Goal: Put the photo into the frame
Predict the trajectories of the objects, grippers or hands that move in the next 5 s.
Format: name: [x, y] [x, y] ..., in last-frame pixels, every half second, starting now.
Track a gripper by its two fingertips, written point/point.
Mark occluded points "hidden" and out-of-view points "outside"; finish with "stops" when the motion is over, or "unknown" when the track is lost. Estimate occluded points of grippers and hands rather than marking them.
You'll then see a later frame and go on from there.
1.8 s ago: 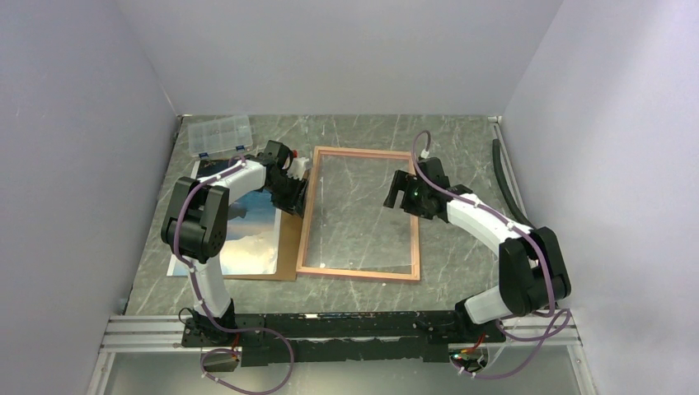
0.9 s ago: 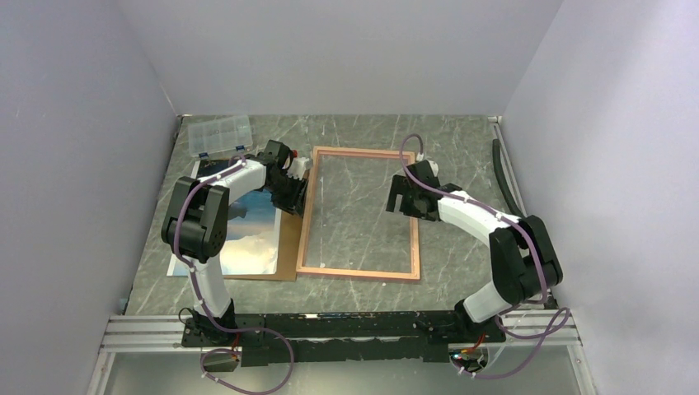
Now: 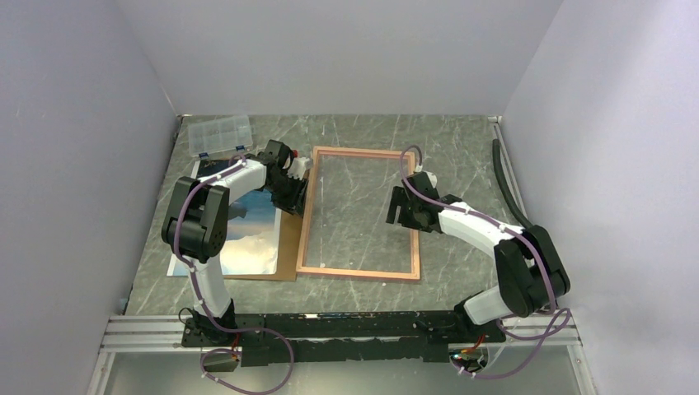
wooden picture frame: [359, 212] [359, 212] [359, 212] [359, 212] [359, 212] [359, 212] [360, 212] [357, 202] [353, 191] [350, 185] [346, 185]
clear plastic sheet: [359, 212] [359, 212] [359, 212] [359, 212] [359, 212] [359, 212] [360, 212] [357, 202] [353, 191] [350, 185] [346, 185]
robot's right gripper: [390, 219]/[414, 225] [385, 215]/[408, 221] [385, 214]/[408, 221] [384, 211]/[406, 218] [398, 193]/[424, 205] [401, 219]/[428, 232] [393, 210]/[417, 225] [390, 179]/[404, 194] [363, 185]/[364, 196] [366, 177]/[370, 186] [366, 180]/[371, 190]

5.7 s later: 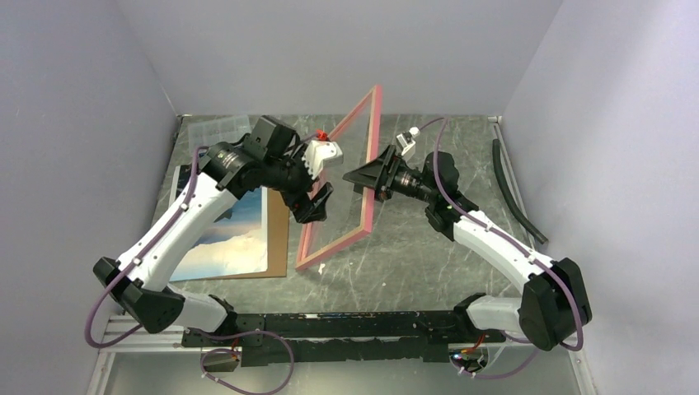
wooden picture frame: [340, 184] [340, 184] [340, 184] [340, 184] [341, 185] [350, 190] [353, 196] [354, 202] stops
clear plastic sheet: [340, 184] [340, 184] [340, 184] [340, 184] [341, 185] [346, 185] [346, 184] [344, 179] [331, 167] [321, 162] [312, 158]
robot's left gripper: [313, 191]/[326, 218] [325, 194]/[339, 221] [335, 200]/[349, 226] [333, 194]/[343, 208] [330, 201]/[330, 201] [326, 196]/[326, 196] [328, 190]/[328, 190] [329, 179]/[329, 179] [316, 143]/[316, 143] [306, 136]/[306, 136] [304, 142]/[304, 142]
robot's right gripper: [344, 175]/[350, 184] [341, 173]/[347, 183] [340, 170]/[346, 180] [340, 171]/[347, 182] [347, 170]/[356, 183] [367, 183]/[375, 194] [384, 213]/[388, 217] [388, 224]/[392, 228] [393, 231]/[399, 234] [388, 227]/[399, 232] [391, 228]/[412, 236]

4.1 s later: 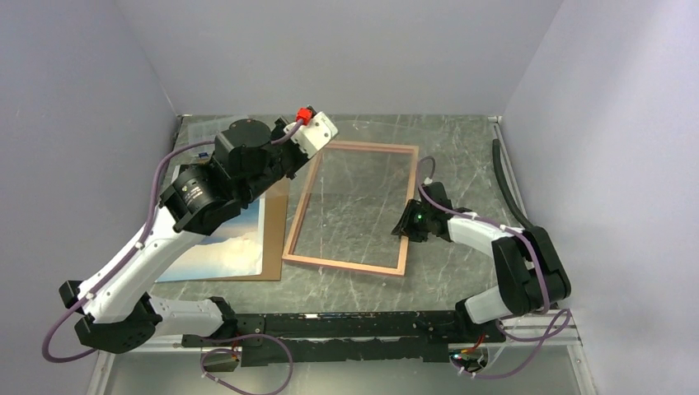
clear plastic sheet: [327, 165] [318, 161] [310, 157] [302, 153] [273, 147] [268, 152] [276, 161] [288, 176] [301, 191] [309, 198] [313, 202]
robot's left gripper: [308, 135]/[308, 135] [305, 138]/[305, 138] [302, 140]/[302, 140] [277, 121]/[277, 121] [238, 119]/[238, 119] [236, 125]/[236, 125] [249, 135]/[249, 135] [267, 153]/[267, 153] [295, 188]/[295, 188] [304, 198]/[304, 198] [308, 212]/[308, 212]
robot's right gripper: [394, 232]/[400, 235] [388, 227]/[403, 233] [394, 229]/[420, 239] [325, 206]/[356, 207] [288, 205]/[316, 201] [296, 210]/[314, 207] [298, 217]/[325, 213] [340, 154]/[360, 172] [335, 151]/[350, 174] [332, 167]/[347, 191] [330, 180]/[341, 195]

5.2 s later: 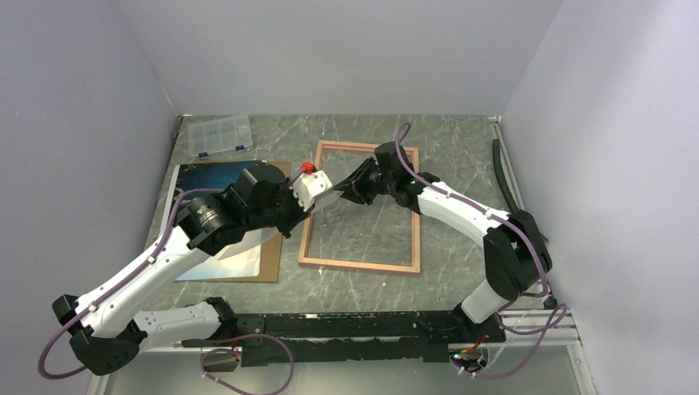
clear plastic sheet: [315, 204] [319, 207] [335, 209] [355, 206] [360, 205] [361, 205] [359, 202] [358, 202] stops
robot's left gripper: [310, 214]/[310, 214] [297, 205]/[318, 231] [281, 195]/[305, 211] [271, 187]/[296, 197] [274, 183]/[297, 188] [289, 189]/[308, 193] [295, 190]/[307, 193] [297, 197]/[304, 199] stops
robot's right gripper: [335, 188]/[338, 193] [345, 194]/[345, 194] [372, 197]/[372, 197] [395, 195]/[395, 195] [399, 193]/[399, 193] [399, 193]/[399, 193] [397, 187]/[397, 187] [394, 186]/[394, 186] [393, 178]/[393, 178] stops

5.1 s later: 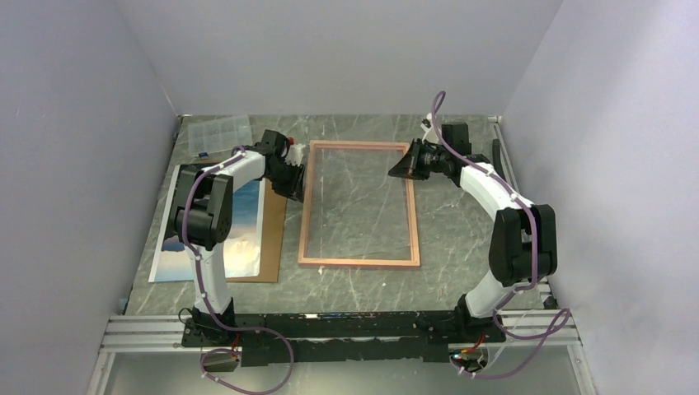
clear plastic sheet: [356, 196] [357, 196] [356, 196] [355, 195] [354, 195] [354, 195] [351, 193] [349, 192] [345, 191] [342, 189] [337, 188]
robot's right gripper: [391, 172]/[391, 173] [398, 171]/[398, 171] [392, 173]/[392, 174] [389, 169]/[389, 169] [387, 172]/[387, 172] [389, 173]/[389, 173] [381, 169]/[381, 169] [377, 165]/[377, 165] [374, 163]/[374, 163] [369, 161]/[370, 162] [356, 153]/[356, 153]

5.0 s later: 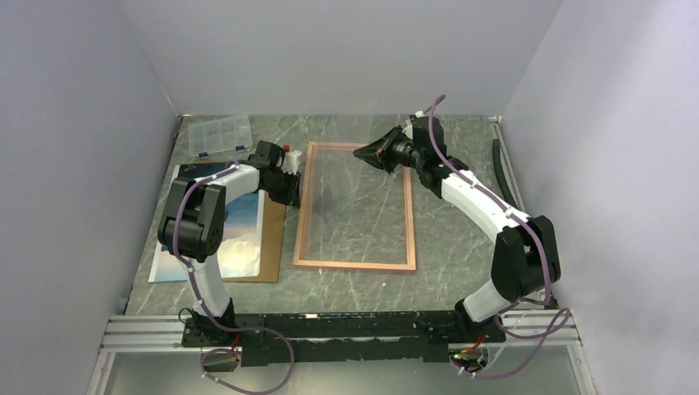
clear plastic sheet: [336, 188] [330, 185] [326, 183] [328, 183] [337, 185] [338, 185] [339, 185] [345, 189] [350, 190] stops
robot's right gripper: [355, 153]/[355, 153] [344, 150]/[344, 150] [333, 141]/[334, 141] [338, 141]/[339, 141] [357, 149]/[357, 149] [357, 148]/[357, 148] [362, 146]/[362, 147] [373, 156]/[373, 156] [387, 163]/[387, 163] stops

